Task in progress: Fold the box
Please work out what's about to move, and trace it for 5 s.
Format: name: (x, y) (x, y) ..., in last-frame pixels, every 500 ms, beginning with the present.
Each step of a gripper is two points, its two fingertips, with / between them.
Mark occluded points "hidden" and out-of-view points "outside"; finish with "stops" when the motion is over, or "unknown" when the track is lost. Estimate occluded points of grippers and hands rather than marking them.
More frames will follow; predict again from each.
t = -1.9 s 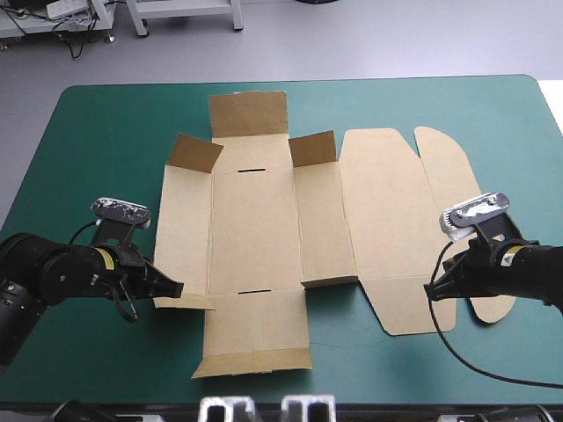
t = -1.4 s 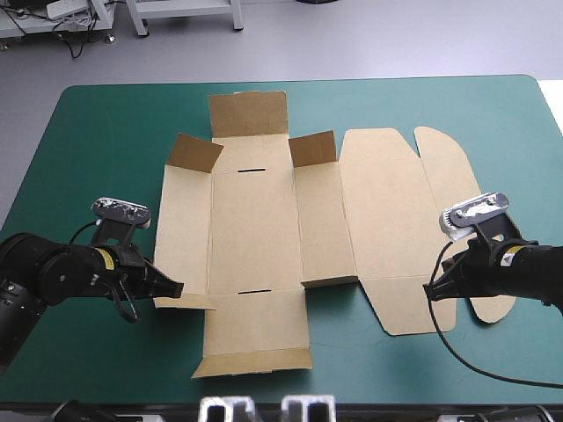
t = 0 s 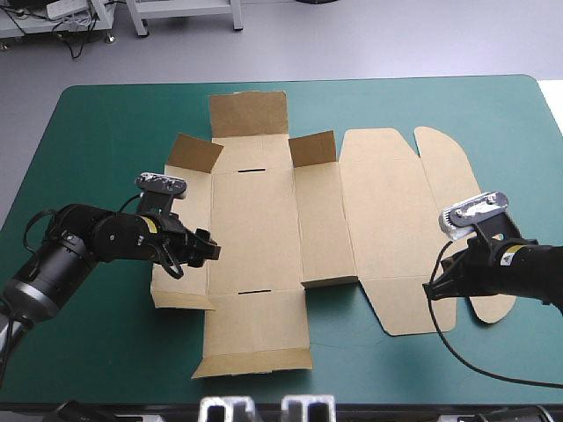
brown cardboard box: (322, 229) (322, 229) (322, 229) (322, 229) (323, 222) (334, 215) (325, 229) (305, 251) (296, 260) (299, 256) (300, 246)
left gripper: (216, 256)/(215, 242) (172, 241)/(170, 242) (173, 246)/(161, 256) (184, 253)/(173, 261) (183, 234)/(179, 237) (197, 193)/(193, 196) (217, 165)/(214, 169) (236, 144)/(235, 151) (248, 133)/(248, 141) (259, 133)/(258, 140) (250, 130)/(251, 137)
right gripper: (436, 289)/(442, 264) (435, 289)/(441, 263) (434, 288)/(439, 262) (434, 287)/(438, 261) (433, 287)/(437, 260) (432, 272)/(438, 243) (426, 220)/(434, 191) (419, 153)/(429, 126) (420, 107)/(431, 89) (426, 82)/(441, 74) (416, 89)/(429, 82)

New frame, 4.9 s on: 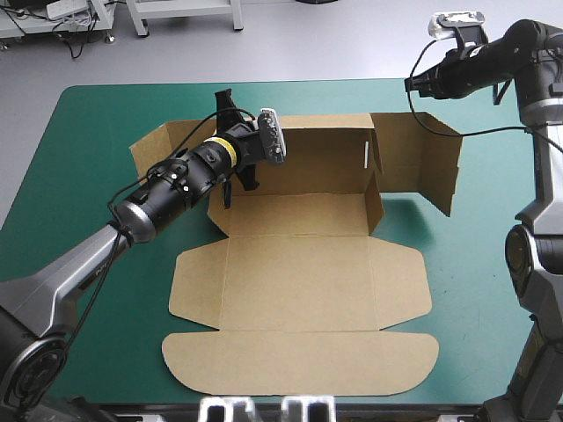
brown cardboard box: (299, 249) (306, 227) (305, 229) (304, 231) (302, 233) (302, 233) (302, 233) (302, 233) (302, 231) (303, 231) (327, 249)
left gripper: (248, 130)/(249, 138) (262, 125)/(264, 133) (262, 128)/(263, 136) (262, 130)/(263, 138) (261, 128)/(262, 136) (262, 128)/(263, 136) (262, 128)/(263, 136) (263, 129)/(264, 137) (264, 133)/(266, 141) (268, 140)/(270, 148) (272, 155)/(276, 177)
right gripper: (417, 90)/(430, 83) (408, 85)/(421, 80) (402, 96)/(411, 92) (396, 110)/(401, 107) (390, 134)/(391, 129) (382, 158)/(383, 153) (384, 157)/(384, 152) (363, 176)/(363, 171) (340, 167)/(340, 163) (362, 164)/(363, 139) (359, 161)/(363, 141)

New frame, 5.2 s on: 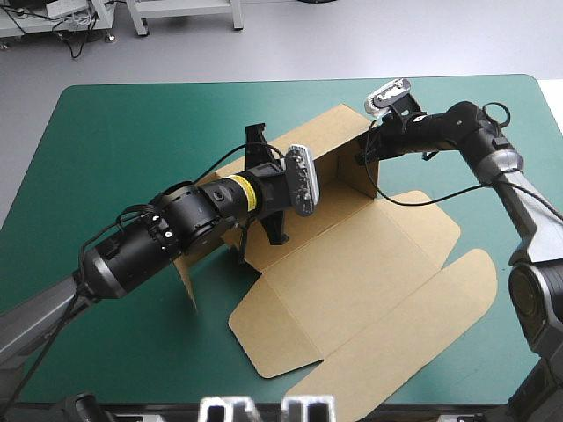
brown cardboard box: (337, 257) (362, 268) (361, 276) (359, 286) (359, 286) (359, 286) (356, 277) (359, 223) (345, 217) (348, 224) (353, 230)
left gripper: (274, 162)/(278, 189) (202, 134)/(203, 167) (159, 158)/(153, 137) (160, 163)/(155, 143) (155, 165)/(150, 151) (144, 173)/(141, 167) (138, 169)/(136, 164) (129, 157)/(129, 153) (188, 157)/(188, 152) (224, 153)/(224, 149) (249, 150)/(249, 146)
right gripper: (357, 160)/(362, 142) (379, 153)/(391, 145) (382, 149)/(395, 146) (381, 172)/(396, 167) (385, 168)/(402, 163) (390, 196)/(410, 188) (397, 186)/(409, 180) (420, 139)/(432, 134) (406, 132)/(418, 128) (397, 133)/(410, 130) (389, 135)/(403, 131)

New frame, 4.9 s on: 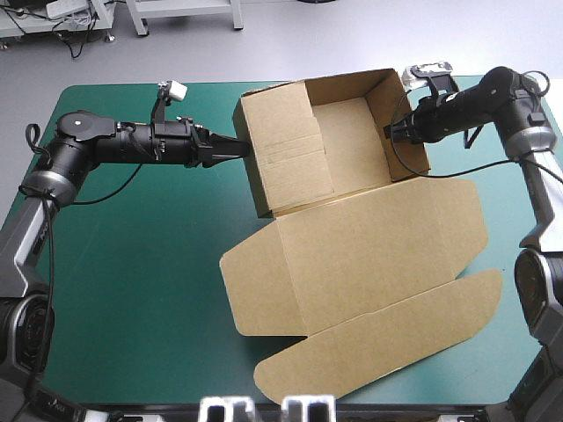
brown cardboard box: (354, 231) (349, 225) (345, 216) (334, 211) (334, 214) (331, 218) (330, 227) (331, 239) (332, 247) (334, 254) (335, 258)
left gripper: (249, 150)/(249, 146) (252, 147)/(252, 142) (260, 138)/(260, 132) (259, 138)/(259, 130) (246, 156)/(244, 132) (238, 156)/(228, 150) (239, 156)/(226, 158) (250, 158)/(237, 159) (259, 163)/(247, 163) (269, 168)/(258, 167) (256, 158)/(240, 156)
right gripper: (391, 135)/(405, 132) (382, 131)/(396, 127) (378, 124)/(391, 120) (374, 123)/(387, 120) (368, 126)/(381, 122) (367, 130)/(380, 126) (375, 143)/(387, 140) (385, 160)/(398, 158) (387, 170)/(400, 168) (389, 180)/(403, 178) (390, 172)/(404, 170)

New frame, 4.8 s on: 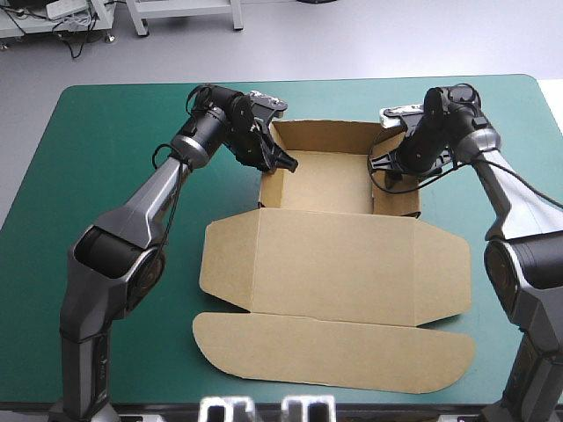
brown cardboard box: (334, 258) (336, 257) (337, 257) (337, 258) (375, 250) (461, 228) (484, 232) (487, 230) stops
left gripper: (274, 171)/(263, 169) (236, 144)/(214, 141) (196, 176)/(168, 171) (170, 257)/(147, 250) (169, 276)/(147, 271) (169, 276)/(147, 271) (169, 276)/(147, 271) (169, 276)/(147, 271) (169, 276)/(147, 271) (169, 276)/(147, 271) (175, 277)/(153, 272)
right gripper: (390, 186)/(404, 183) (390, 156)/(405, 156) (390, 147)/(404, 147) (388, 167)/(400, 163) (432, 169)/(443, 167) (529, 152)/(539, 152) (561, 161)/(561, 162) (557, 129)/(561, 132) (494, 105)/(503, 102) (402, 93)/(416, 78) (401, 195)/(414, 172)

